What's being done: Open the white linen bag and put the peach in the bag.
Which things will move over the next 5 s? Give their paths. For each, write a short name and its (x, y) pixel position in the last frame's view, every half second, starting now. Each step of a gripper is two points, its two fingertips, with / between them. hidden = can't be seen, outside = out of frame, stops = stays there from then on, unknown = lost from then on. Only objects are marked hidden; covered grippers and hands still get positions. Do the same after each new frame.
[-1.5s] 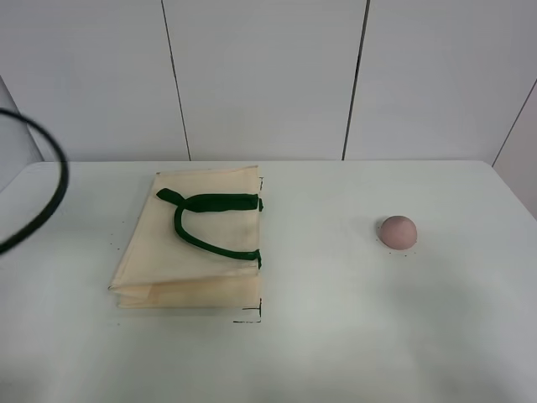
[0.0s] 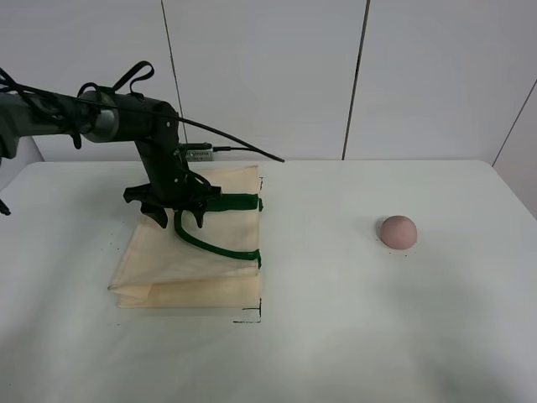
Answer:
cream linen bag with green handles: (195, 239) (195, 240) (194, 239) (193, 238) (193, 230) (193, 217) (195, 210) (198, 209) (200, 207) (200, 207) (198, 203)
pink peach: (399, 233) (399, 233) (399, 233) (399, 233) (399, 233) (399, 233) (399, 232) (400, 231) (401, 231) (396, 226) (383, 147)
left gripper: (164, 228)/(201, 228) (160, 234)/(195, 232) (168, 212)/(192, 211) (178, 183)/(189, 183) (180, 133)/(187, 133) (170, 83)/(177, 84) (165, 63)/(173, 64) (164, 59)/(171, 61) (164, 57)/(170, 59) (163, 57)/(170, 59) (160, 51)/(167, 53)
right gripper: outside outside outside outside outside outside outside outside (368, 237)/(419, 231) (389, 229)/(393, 227) (378, 152)/(383, 149)

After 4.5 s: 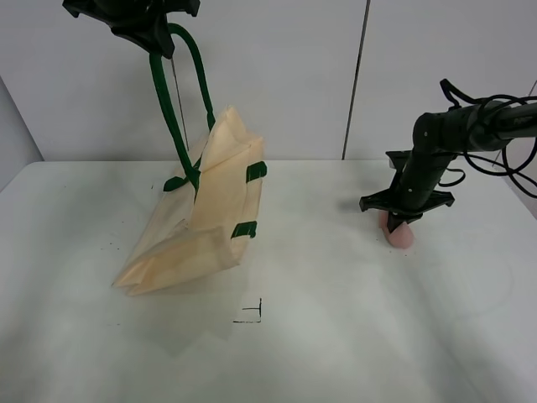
pink peach: (397, 229) (383, 150) (281, 123) (229, 172) (223, 186) (221, 202) (219, 217) stops
right gripper: (389, 233)/(394, 230) (378, 155)/(384, 152) (278, 129)/(284, 126) (223, 176)/(230, 173) (223, 185)/(236, 181) (289, 173)/(321, 170) (352, 163)/(403, 160) (392, 161)/(445, 162) (436, 188)/(506, 190) outside outside

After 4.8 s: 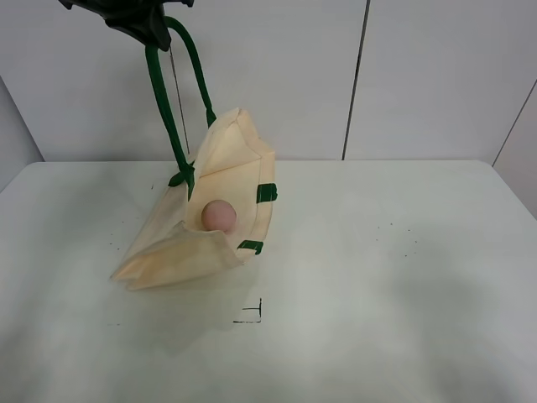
cream linen bag with green handles: (206, 204) (206, 205) (211, 225) (211, 236) stops
left gripper: (159, 50)/(167, 51) (160, 51)/(168, 53) (179, 95)/(185, 97) (199, 179)/(206, 179) (159, 172)/(185, 172) (113, 169)/(150, 168) (62, 169)/(105, 167) (16, 204)/(40, 201) outside outside outside

